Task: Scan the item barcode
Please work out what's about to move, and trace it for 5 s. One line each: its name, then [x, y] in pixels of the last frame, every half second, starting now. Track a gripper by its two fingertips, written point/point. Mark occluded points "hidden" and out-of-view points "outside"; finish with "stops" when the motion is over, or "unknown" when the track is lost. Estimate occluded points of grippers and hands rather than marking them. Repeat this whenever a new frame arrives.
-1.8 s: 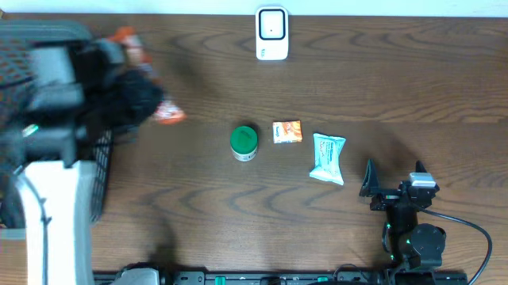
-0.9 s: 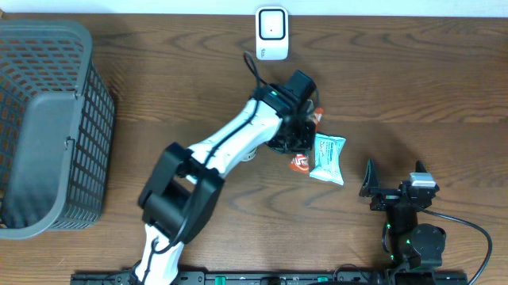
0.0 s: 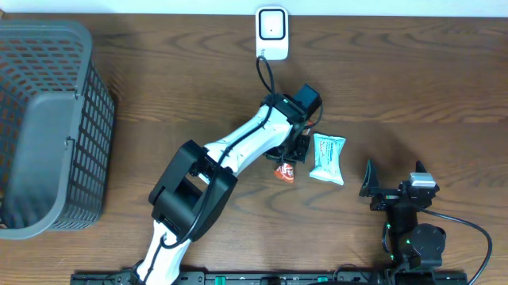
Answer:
red candy bar: [296, 150] [308, 151] [316, 152] [308, 154] [302, 160] [301, 161] [301, 163] [300, 165] [296, 169] [293, 173] [291, 176]
robot's left gripper: [290, 161]/[292, 162] [312, 177]/[314, 177] [319, 161]/[320, 160] [298, 161]/[300, 161] [292, 165]/[307, 168] [275, 128]/[296, 135] [219, 95]/[256, 104] [182, 116]/[222, 125] [185, 117]/[225, 126] [184, 122]/[223, 131] [172, 121]/[213, 126]
robot's right gripper: [372, 160]/[415, 162] [372, 160]/[415, 162] [372, 160]/[415, 162] [372, 160]/[415, 162] [366, 160]/[408, 160] [359, 170]/[400, 168] [328, 154]/[365, 149] [311, 164]/[311, 164] [306, 170]/[306, 170] [296, 179]/[296, 179] [272, 167]/[308, 157]

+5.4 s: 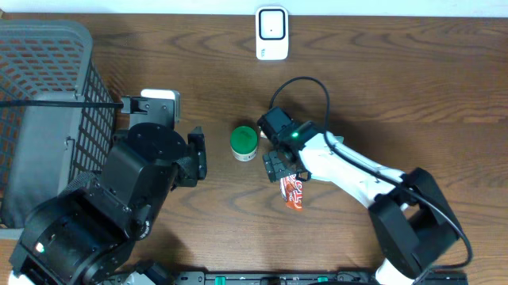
red candy bar: [291, 177] [297, 182] [303, 188] [298, 178] [293, 168] [288, 157] [291, 109] [294, 58] hidden [264, 19] [266, 30]
robot's left gripper: [156, 127]/[199, 131] [153, 135]/[196, 140] [150, 141]/[193, 146] [143, 146]/[186, 151] stops
robot's right gripper: [275, 170]/[306, 161] [277, 166]/[300, 162] [304, 174]/[304, 174] [275, 182]/[275, 182] [279, 164]/[279, 164] [274, 152]/[274, 152] [283, 97]/[283, 97] [283, 26]/[283, 26] [266, 10]/[266, 10] [253, 17]/[253, 17] [250, 33]/[250, 33]

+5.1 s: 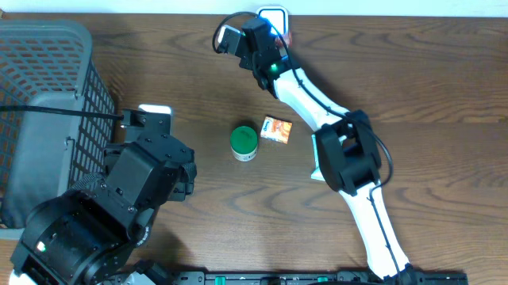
red candy bar: [266, 33] hidden hidden [468, 131] hidden [495, 177] stops
robot's right gripper: [250, 37]/[250, 37] [316, 37]/[316, 37] [447, 65]/[447, 65] [482, 125]/[482, 125] [497, 154]/outside [418, 98]/[456, 111] [337, 127]/[371, 136] [315, 163]/[350, 161] [311, 178]/[344, 162] [317, 172]/[345, 158] [335, 161]/[335, 161]

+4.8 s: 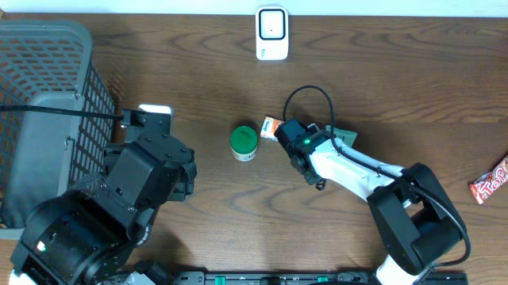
light teal wipes packet: [335, 150] [331, 151] [310, 157] [290, 156] [279, 146] [277, 135] [280, 80] [294, 94] stops
robot's right gripper: [328, 166]/[337, 161] [331, 167]/[331, 167] [312, 171]/[312, 171] [299, 165]/[299, 165] [292, 156]/[292, 156] [290, 145]/[290, 145] [288, 90]/[288, 90] [288, 38]/[288, 38] [284, 69]/[316, 63] [276, 79]/[309, 82] [279, 79]/[304, 83]

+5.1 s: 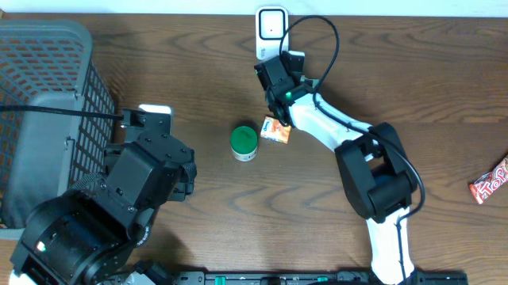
light teal wipes packet: [298, 95] [290, 97] [283, 100] [283, 100] [283, 100] [279, 101] [276, 102] [275, 102] [270, 107] [264, 114] [261, 117]
small orange packet: [276, 130] [276, 130] [276, 130] [276, 131] [275, 131] [275, 132] [275, 133] [275, 135] [276, 139] [276, 144] [276, 146]
robot's right gripper: [279, 83]/[304, 86] [294, 90]/[297, 90] [275, 100]/[275, 100] [270, 106]/[289, 108] [258, 110]/[290, 105] [261, 108]/[282, 101] [276, 106]/[280, 105] [280, 107]/[280, 107] [267, 115]/[267, 115] [270, 114]/[283, 115] [266, 116]/[294, 125]

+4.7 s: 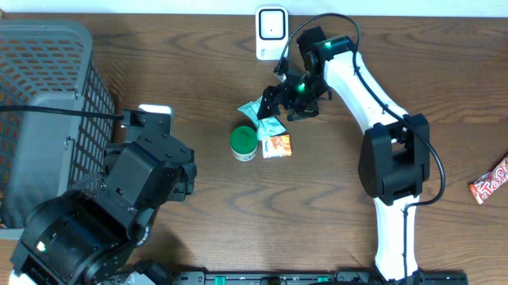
light teal wipes packet: [261, 117] [261, 117] [256, 111] [251, 105] [283, 107] [308, 119] hidden [289, 135] hidden hidden [295, 139]
robot's right gripper: [260, 116]/[288, 118] [266, 119]/[292, 134] [252, 116]/[271, 135] [260, 127]/[260, 127] [293, 124]/[293, 124] [328, 138]/[328, 138] [301, 152]/[301, 152] [279, 173]/[312, 153] [273, 161]/[311, 150] [303, 164]/[333, 142] [295, 173]/[322, 149]

